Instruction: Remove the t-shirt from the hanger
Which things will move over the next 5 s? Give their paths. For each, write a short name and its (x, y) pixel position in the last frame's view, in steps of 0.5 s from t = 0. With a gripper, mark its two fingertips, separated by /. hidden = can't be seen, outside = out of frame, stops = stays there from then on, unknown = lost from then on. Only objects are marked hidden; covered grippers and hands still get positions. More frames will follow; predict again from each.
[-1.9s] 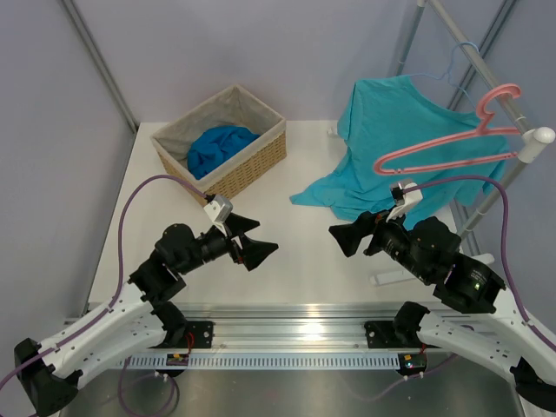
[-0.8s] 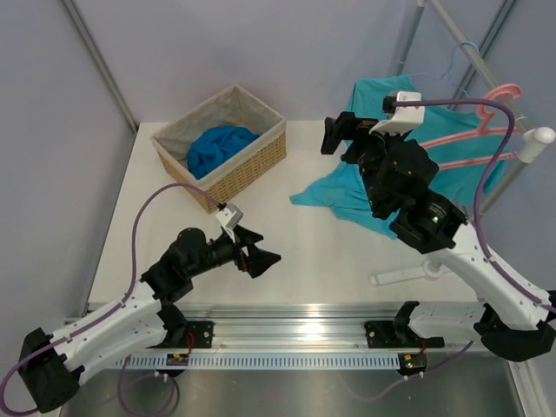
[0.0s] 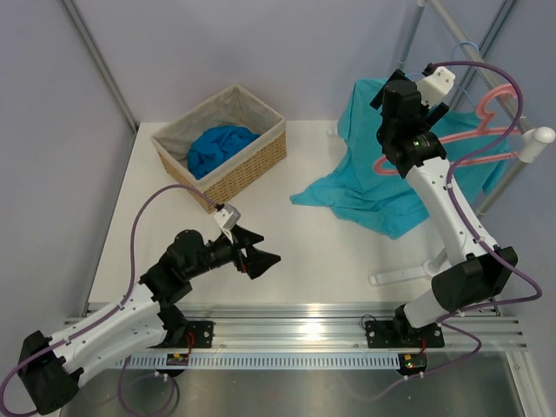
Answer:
robot's left gripper: (264, 238)/(280, 256) (265, 241)/(280, 260) (265, 241)/(280, 260) (265, 241)/(280, 260) (264, 242)/(280, 261) (263, 239)/(279, 257) (264, 240)/(280, 257) (263, 239)/(279, 257) (263, 238)/(280, 257) (286, 154)/(309, 180) (298, 182)/(318, 203)
robot's right gripper: (391, 96)/(419, 116) (394, 79)/(419, 102) (405, 73)/(425, 95) (409, 79)/(417, 87) (418, 80)/(418, 80) (427, 73)/(439, 91) (420, 78)/(430, 94) (425, 76)/(425, 76) (418, 81)/(418, 81) (399, 80)/(427, 92) (410, 69)/(437, 90)

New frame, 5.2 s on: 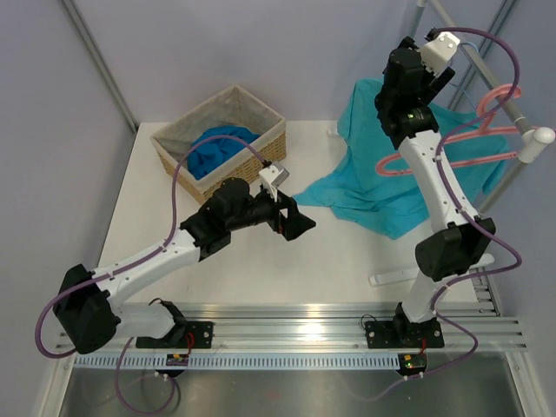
turquoise t-shirt: (400, 160) (400, 160) (399, 160) (395, 156) (395, 156) (401, 152) (395, 156) (388, 167) (377, 175) (363, 204) (352, 234)
light blue wire hanger: (437, 106) (437, 105) (437, 105) (430, 98) (432, 90) (437, 81) (429, 74) (413, 82) (388, 121) (366, 162) (359, 196)
robot's left gripper: (297, 203)/(315, 222) (305, 212)/(323, 233) (316, 219)/(332, 241) (316, 218)/(332, 241) (315, 216)/(332, 240) (316, 216)/(332, 240) (309, 210)/(328, 235) (273, 187)/(297, 211) (256, 193)/(280, 219) (236, 201)/(256, 235) (230, 208)/(250, 243)
robot's right gripper: (410, 62)/(435, 81) (437, 42)/(459, 63) (441, 50)/(458, 66) (444, 60)/(447, 63) (450, 60)/(450, 60) (454, 51)/(454, 51) (437, 54)/(437, 54) (407, 58)/(407, 58) (387, 81)/(387, 81) (366, 130)/(366, 130) (351, 166)/(351, 166)

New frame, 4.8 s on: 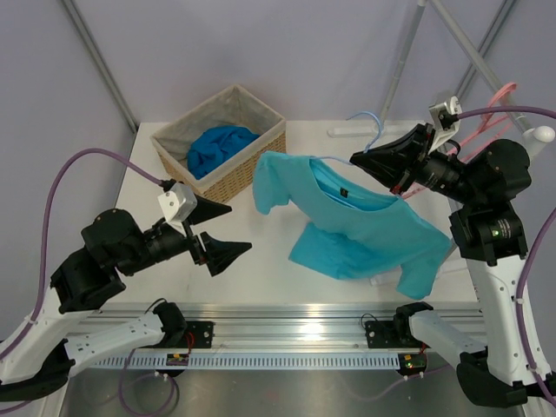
turquoise t-shirt: (354, 222) (349, 256) (343, 268) (333, 256) (340, 256) (347, 272) (354, 282) (364, 291) (363, 291) (345, 281) (330, 274)
light blue wire hanger: (359, 184) (360, 220) (358, 232) (364, 222) (368, 219) (372, 251) (374, 263) (368, 258) (366, 263) (357, 260) (349, 265)
robot's left gripper: (233, 208)/(252, 243) (221, 210)/(243, 244) (249, 234)/(249, 235) (203, 203)/(204, 203) (226, 207)/(226, 207) (224, 196)/(225, 197) (219, 199)/(248, 220) (269, 228)/(275, 269) (273, 231)/(275, 246) (256, 215)/(256, 215) (244, 194)/(244, 195)
robot's right gripper: (353, 156)/(353, 156) (362, 192)/(362, 192) (367, 209)/(367, 209) (390, 191)/(390, 191) (398, 186)/(398, 186) (407, 224)/(407, 224) (403, 246)/(403, 246) (382, 229)/(382, 229) (382, 242)/(382, 242) (382, 240)/(382, 240) (380, 255)/(380, 255)

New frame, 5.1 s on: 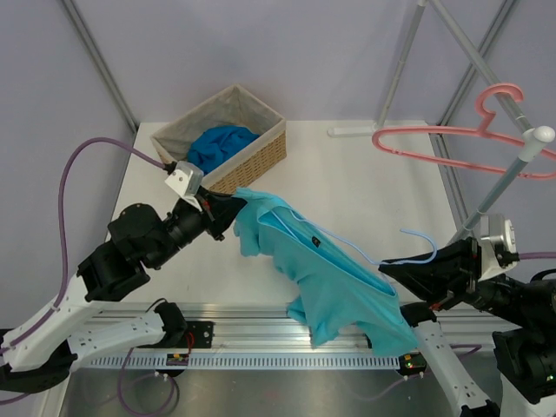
turquoise t-shirt: (327, 272) (282, 271) (277, 269) (265, 262) (245, 252) (248, 264) (253, 264) (263, 263) stops
light blue wire hanger: (347, 268) (352, 273) (354, 224) (357, 187) (352, 189) (339, 194) (337, 198) (337, 194) (337, 189) (330, 195) (328, 198)
robot's left gripper: (244, 195)/(245, 196) (244, 198)/(245, 198) (240, 205)/(241, 206) (222, 191)/(223, 192) (208, 176)/(209, 177) (248, 209)/(249, 209) (255, 186)/(266, 194) (286, 200)/(305, 231) (288, 187)/(312, 214) (301, 173)/(327, 181) (329, 179)/(347, 177)
robot's right gripper: (383, 262)/(383, 262) (401, 299)/(401, 299) (397, 235)/(397, 235) (395, 221)/(395, 221) (386, 221)/(386, 221) (370, 216)/(370, 216) (366, 220)/(366, 220) (364, 209)/(364, 209) (362, 208)/(362, 208) (354, 212)/(354, 212) (353, 215)/(353, 215)

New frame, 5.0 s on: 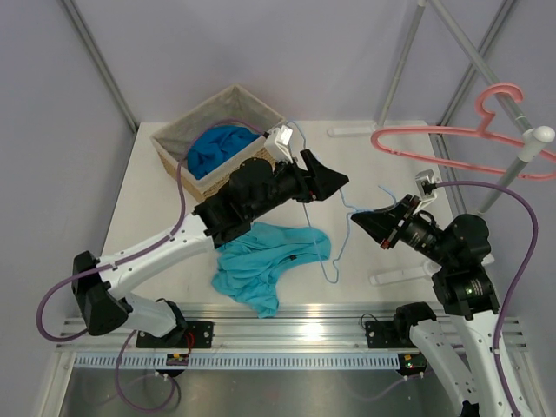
light blue wire hanger: (328, 198) (326, 195) (315, 194) (295, 190) (280, 187) (270, 191) (294, 183) (333, 145) (360, 108) (386, 81) (404, 58)
robot's left gripper: (327, 178)/(347, 177) (346, 170)/(346, 170) (333, 176)/(334, 176) (307, 165)/(307, 164) (287, 163)/(287, 163) (276, 168)/(276, 167) (274, 171)/(273, 160) (285, 188)/(292, 185) (256, 214)/(279, 223) (258, 234)/(282, 249) (255, 237)/(277, 253)
robot's right gripper: (353, 215)/(353, 215) (350, 217)/(350, 217) (347, 243)/(356, 223) (342, 237)/(348, 216) (308, 241)/(314, 219) (304, 232)/(304, 232) (313, 235)/(313, 235) (335, 200)/(335, 200) (347, 147)/(347, 147) (344, 117)/(344, 117) (365, 95)/(365, 95)

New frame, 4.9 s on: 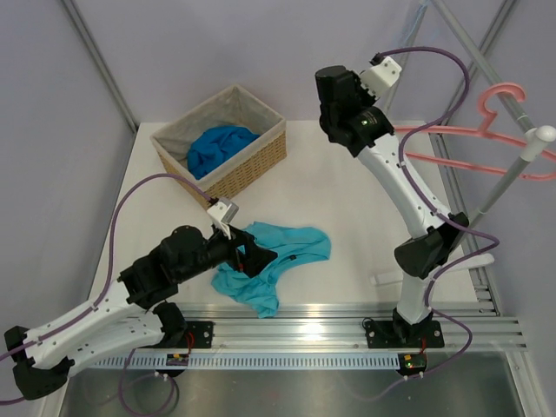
turquoise t-shirt: (263, 262) (263, 262) (263, 262) (263, 262) (263, 262) (263, 262) (263, 262) (263, 262) (263, 262) (265, 261) (281, 256)
light blue wire hanger: (401, 57) (412, 68) (409, 86) (431, 72) (433, 74) (436, 77) (439, 84) (445, 92) (449, 94) stops
robot's left gripper: (254, 237)/(277, 253) (255, 238)/(278, 254) (256, 241)/(277, 256) (256, 241)/(277, 257) (258, 243)/(280, 258) (259, 242)/(280, 258) (256, 239)/(277, 255) (242, 230)/(267, 242) (230, 231)/(260, 238) (234, 255)/(262, 266) (267, 257)/(268, 258)
robot's right gripper: (359, 95)/(359, 95) (364, 107)/(364, 107) (362, 110)/(362, 110) (385, 97)/(385, 97) (391, 97)/(391, 97) (393, 97)/(393, 97) (381, 98)/(391, 110) (361, 82)/(393, 97) (301, 162)/(332, 154) (348, 197)/(377, 183) (358, 215)/(385, 198)

